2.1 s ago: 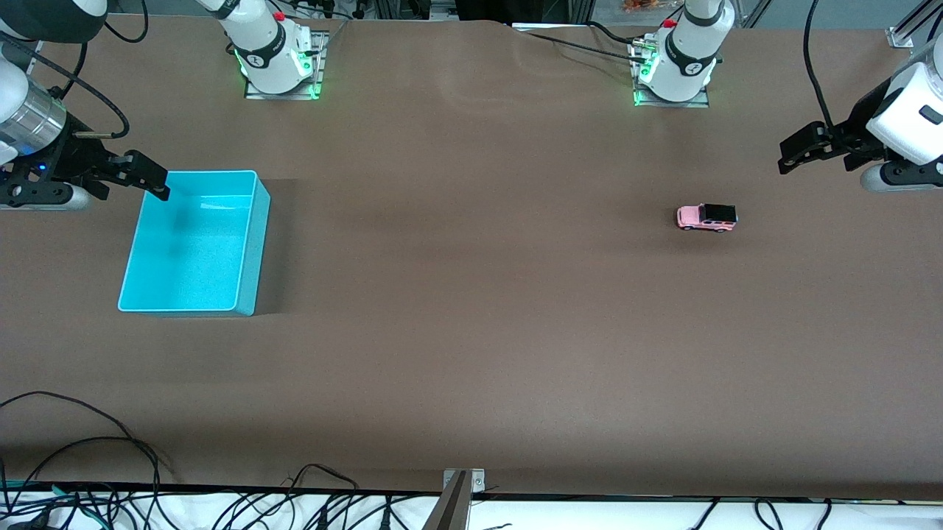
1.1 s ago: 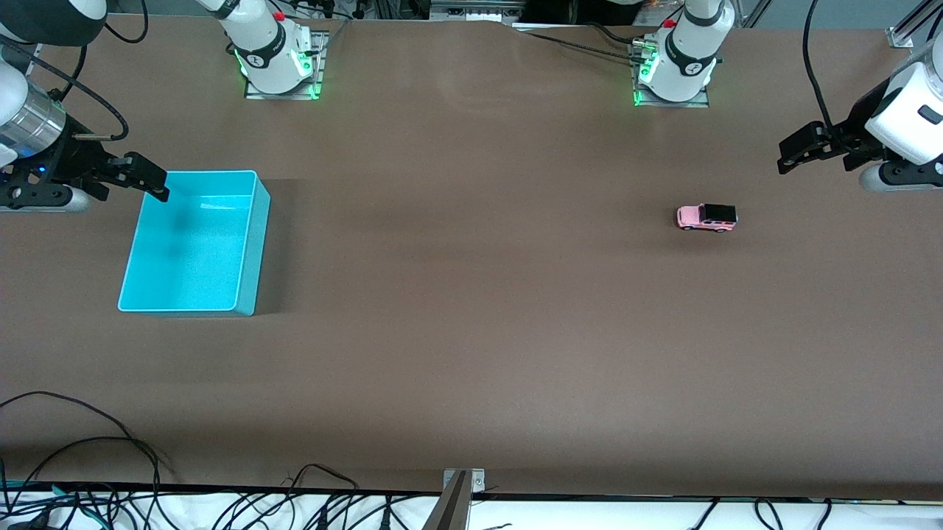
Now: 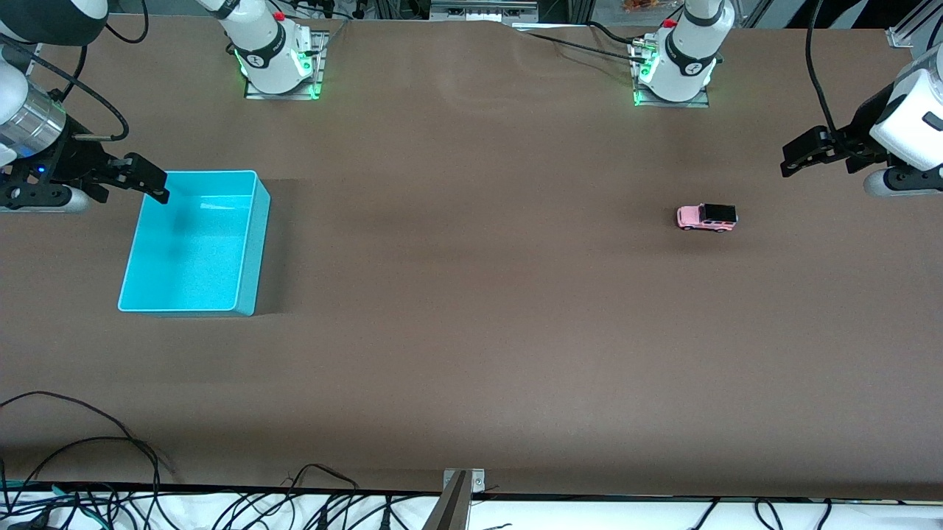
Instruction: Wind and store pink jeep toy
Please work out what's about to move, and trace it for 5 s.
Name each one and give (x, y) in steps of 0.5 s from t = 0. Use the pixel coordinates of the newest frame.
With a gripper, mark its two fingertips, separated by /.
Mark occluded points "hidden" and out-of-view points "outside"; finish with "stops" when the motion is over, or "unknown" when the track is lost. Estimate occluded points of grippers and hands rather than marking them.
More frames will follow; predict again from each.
robot's left gripper: (785, 169)/(845, 166) (800, 196)/(854, 188) (781, 195)/(834, 189) (768, 206)/(818, 200) (735, 223)/(779, 217) (713, 216)/(754, 222) (716, 201)/(749, 225) (711, 198)/(734, 229) (707, 192)/(725, 225) (705, 199)/(720, 232) (704, 203)/(718, 234)

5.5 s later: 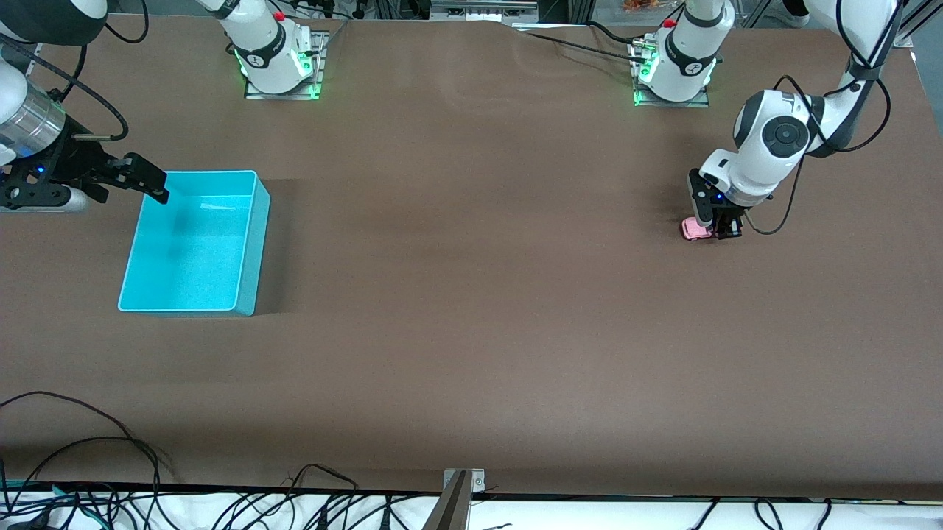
pink toy jeep with black roof: (710, 227) (700, 232) (676, 234) (677, 233) (685, 234) (710, 235) (720, 235) (725, 234) (726, 234) (726, 234) (744, 234)
robot's left gripper: (710, 217)/(715, 235) (700, 224)/(704, 241) (677, 223)/(680, 241) (676, 222)/(678, 240) (684, 223)/(686, 241) (710, 224)/(714, 242) (725, 223)/(730, 241) (725, 223)/(730, 241) (726, 223)/(731, 241) (725, 223)/(731, 241) (744, 223)/(749, 241)

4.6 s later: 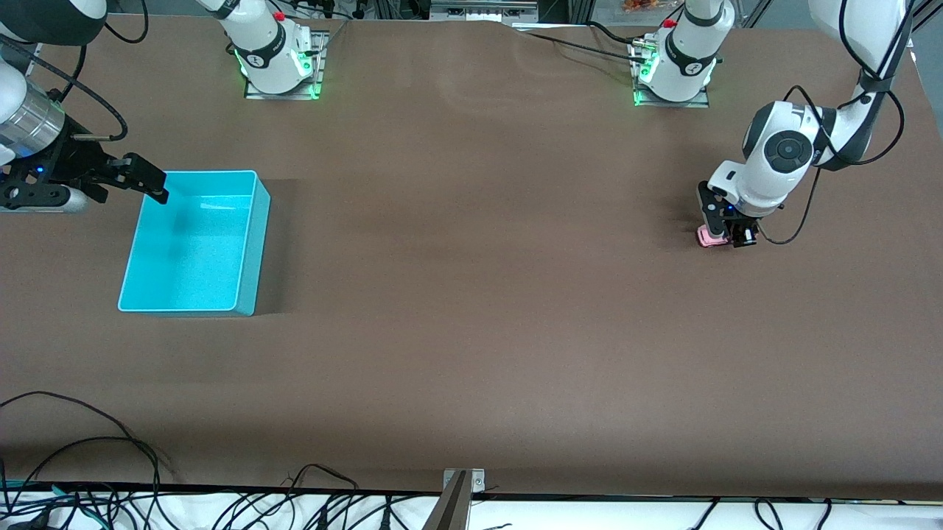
pink toy jeep with black roof: (726, 234) (754, 234) (775, 234) (769, 234) (739, 234) (677, 234) (583, 234) (477, 234) (375, 233) (292, 233) (292, 233)
robot's left gripper: (725, 223)/(731, 241) (764, 223)/(769, 241) (777, 223)/(782, 241) (774, 223)/(780, 248) (774, 222)/(781, 256) (780, 227)/(789, 261) (812, 231)/(828, 265) (837, 227)/(859, 260) (837, 225)/(871, 255) (807, 198)/(850, 229) (802, 175)/(853, 203)
robot's right gripper: (107, 197)/(162, 198) (107, 197)/(162, 198) (107, 197)/(162, 198) (107, 197)/(162, 198) (107, 197)/(162, 198) (107, 197)/(162, 198) (107, 197)/(162, 198) (110, 199)/(165, 199) (137, 208)/(191, 202) (212, 235)/(252, 203) (259, 255)/(274, 214)

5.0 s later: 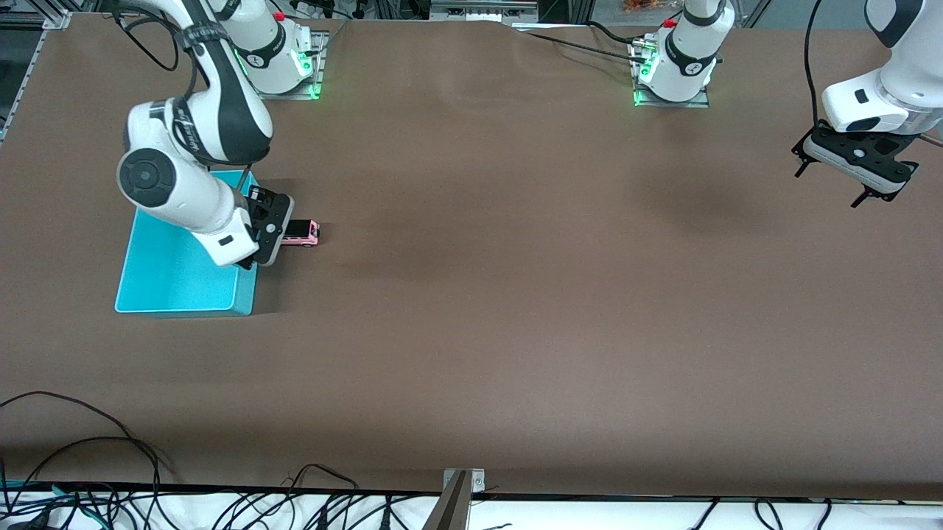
pink toy jeep with black roof: (292, 233) (292, 233) (292, 233) (293, 235) (279, 247) (239, 241) (193, 228) (201, 224) stops
robot's left gripper: (802, 175)/(853, 202) (783, 142)/(844, 160) (797, 126)/(861, 144) (794, 134)/(854, 148) (793, 140)/(852, 154) (801, 181)/(860, 194) (792, 188)/(852, 202) (767, 191)/(827, 195) (770, 192)/(830, 195) (780, 192)/(841, 194) (780, 184)/(840, 186)
robot's right gripper: (259, 255)/(274, 214) (283, 253)/(289, 216) (291, 252)/(294, 218) (294, 244)/(295, 224) (285, 261)/(286, 238) (205, 254)/(207, 230) (196, 238)/(196, 216) (203, 232)/(204, 212) (197, 248)/(196, 210) (151, 282)/(161, 236) (111, 275)/(156, 245)

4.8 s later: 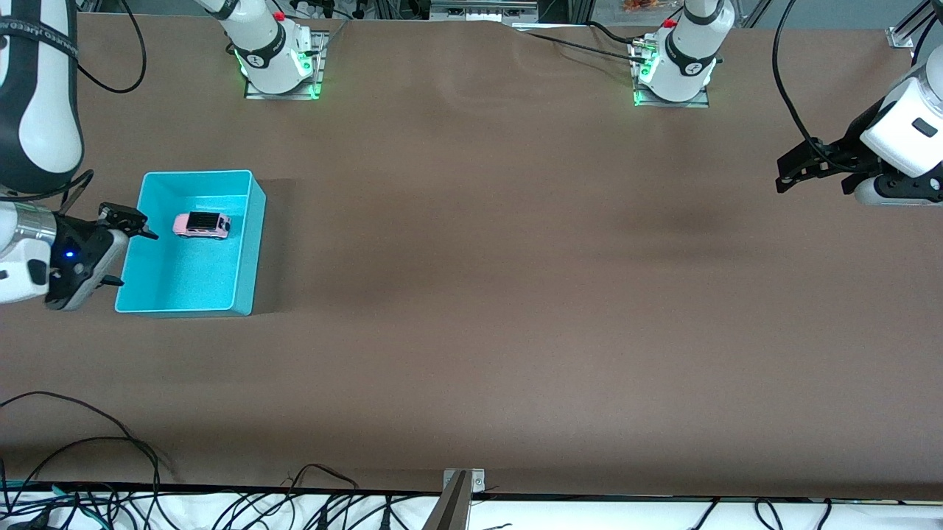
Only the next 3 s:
robot's right gripper: (122, 278)/(153, 236) (118, 271)/(169, 253) (137, 265)/(189, 260) (123, 263)/(177, 259) (97, 223)/(150, 228) (97, 214)/(150, 218) (98, 214)/(151, 219)

